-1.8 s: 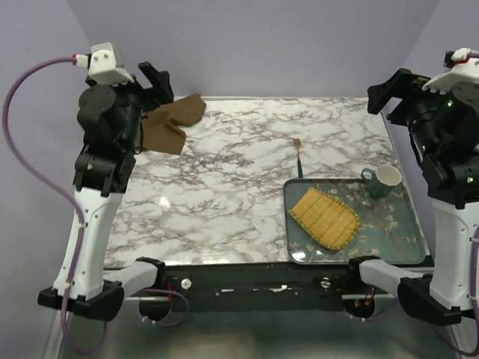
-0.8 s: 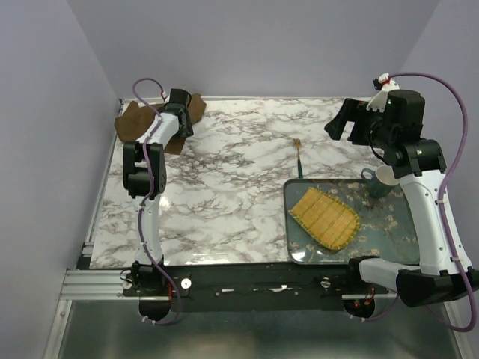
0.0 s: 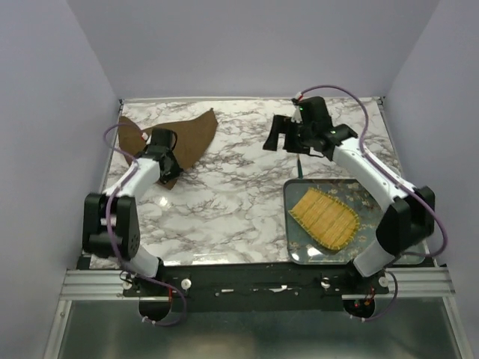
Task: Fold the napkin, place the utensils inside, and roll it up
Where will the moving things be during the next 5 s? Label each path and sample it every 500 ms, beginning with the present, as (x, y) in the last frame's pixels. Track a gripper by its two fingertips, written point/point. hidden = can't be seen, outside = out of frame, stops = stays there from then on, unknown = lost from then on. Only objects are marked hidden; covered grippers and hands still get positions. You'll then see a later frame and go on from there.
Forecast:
brown cloth napkin: (171, 144) (177, 175) (174, 177) (174, 161) (179, 130) (210, 177) (218, 200) (218, 212) (216, 218) (208, 216) (207, 215)
robot's left gripper: (177, 176)/(177, 176) (188, 199)/(188, 199) (192, 193)/(192, 193) (179, 175)/(179, 175) (122, 90)/(122, 90) (178, 188)/(178, 188) (193, 218)/(203, 211) (182, 196)/(193, 190) (181, 190)/(188, 184) (173, 175)/(180, 168) (168, 173)/(175, 165)
robot's right gripper: (265, 146)/(286, 149) (227, 162)/(243, 168) (221, 175)/(231, 181) (206, 145)/(206, 145) (194, 72)/(194, 72) (239, 204)/(239, 204) (252, 254)/(255, 253) (239, 193)/(259, 186) (248, 195)/(264, 190) (256, 210)/(256, 210) (239, 178)/(258, 176)

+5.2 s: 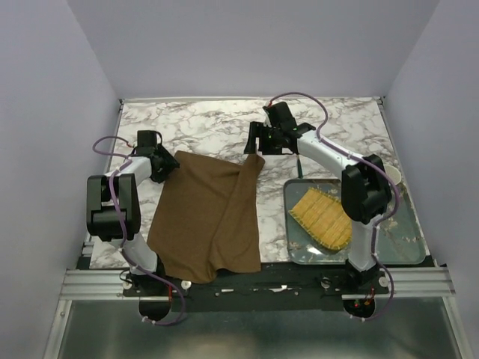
brown cloth napkin: (208, 215) (207, 212) (204, 203) (211, 195) (211, 194) (211, 189) (214, 180) stops
robot's left gripper: (168, 176)/(177, 166) (166, 171)/(180, 158) (152, 169)/(163, 154) (148, 162)/(159, 146) (162, 159)/(175, 146) (172, 158)/(183, 146) (171, 151)/(183, 138) (110, 127)/(129, 110) (113, 145)/(133, 128) stops
robot's right gripper: (244, 153)/(261, 154) (246, 150)/(254, 151) (269, 143)/(269, 143) (269, 130)/(278, 130) (254, 162)/(265, 161) (245, 202)/(252, 201) (254, 178)/(268, 174) (173, 214)/(185, 203) (157, 230)/(162, 225) (156, 244)/(163, 232) (159, 237)/(160, 234)

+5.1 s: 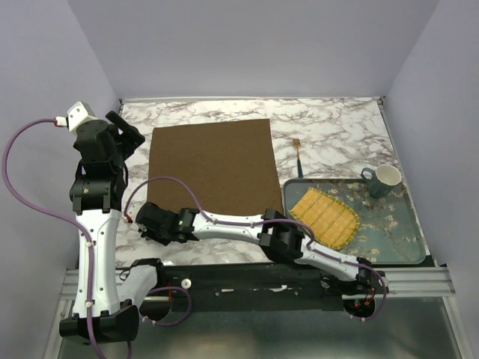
brown cloth napkin: (213, 179) (223, 169) (230, 164) (233, 160) (235, 157) (235, 155) stops
robot's left gripper: (114, 145)/(133, 128) (116, 141)/(137, 126) (158, 141)/(174, 129) (172, 136)/(186, 124) (174, 135)/(188, 123) stops
robot's right gripper: (159, 236)/(160, 235) (180, 191)/(180, 191) (234, 154)/(234, 154) (246, 143)/(246, 143) (250, 123)/(250, 123) (257, 127)/(257, 127) (259, 119)/(259, 119) (259, 118)/(259, 118) (258, 117)/(258, 117) (258, 113)/(258, 113) (257, 110)/(257, 110)

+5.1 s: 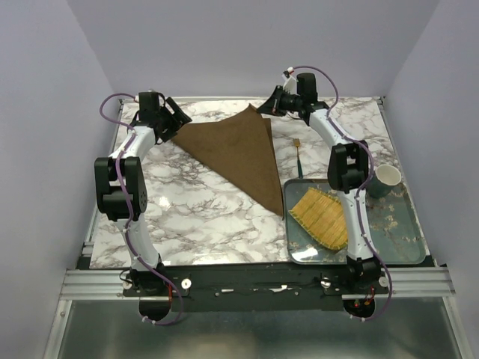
brown cloth napkin: (236, 152) (236, 153) (234, 153) (233, 156) (231, 168) (233, 173) (234, 175) (236, 177) stops
robot's left gripper: (175, 132)/(189, 119) (183, 129)/(188, 122) (170, 135)/(174, 129) (156, 142)/(161, 135) (160, 135)/(169, 127) (177, 152)/(183, 145) (173, 153)/(180, 145) (168, 151)/(175, 144) (161, 149)/(168, 141) (160, 138)/(164, 132) (161, 136)/(164, 131)
robot's right gripper: (258, 111)/(258, 111) (268, 115)/(280, 120) (247, 163)/(256, 162) (254, 193)/(262, 191) (241, 219)/(249, 216) (253, 234)/(256, 233) (260, 239)/(263, 238) (268, 245)/(271, 244) (268, 247)/(272, 246) (234, 209)/(238, 208) (231, 212)/(232, 212)

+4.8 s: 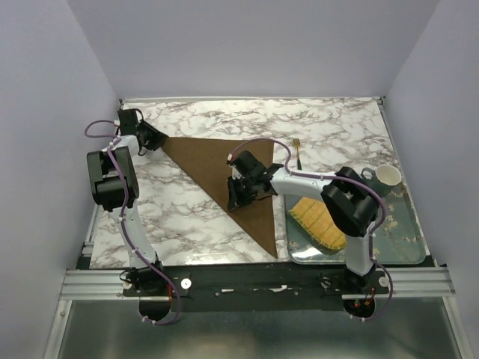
robot's left gripper: (163, 141)/(166, 135) (155, 136)/(159, 130) (182, 145)/(185, 142) (192, 172)/(193, 171) (202, 165)/(204, 164) (195, 178)/(197, 177) (181, 174)/(183, 172) (167, 167)/(169, 165) (188, 154)/(196, 149) (204, 168)/(218, 165) (209, 172)/(224, 170)
robot's right gripper: (229, 209)/(230, 209) (237, 217)/(242, 216) (215, 192)/(220, 192) (207, 194)/(209, 194) (216, 200)/(218, 200) (236, 220)/(239, 219) (250, 233)/(255, 232) (247, 235)/(254, 234) (250, 205)/(267, 203) (285, 148)/(304, 148) (295, 163)/(307, 162)

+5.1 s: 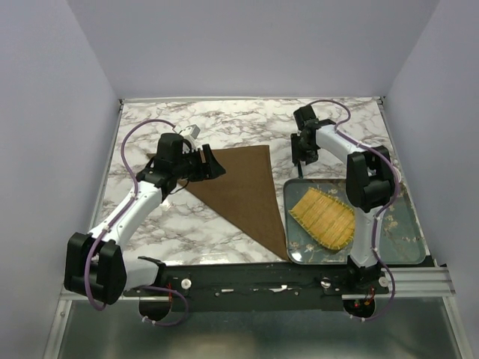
gold fork with green handle: (299, 159) (293, 153) (278, 128) (263, 144) (255, 163) (245, 163) (226, 163) (220, 165) (216, 170) (209, 181) (204, 179)
robot's left gripper: (210, 172)/(225, 170) (215, 168)/(229, 165) (227, 157)/(238, 153) (249, 141)/(248, 136) (258, 145)/(257, 144) (246, 137)/(249, 136) (220, 153)/(225, 150) (211, 155)/(216, 152) (198, 169)/(209, 158) (200, 158)/(200, 158) (193, 161)/(193, 161)
robot's right gripper: (296, 164)/(306, 164) (294, 161)/(294, 161) (280, 131)/(280, 131) (262, 162)/(262, 162) (255, 168)/(255, 168) (243, 168)/(247, 167) (219, 171)/(227, 166) (221, 174)/(221, 174) (219, 179)/(219, 179) (211, 189)/(211, 189) (195, 184)/(202, 179)

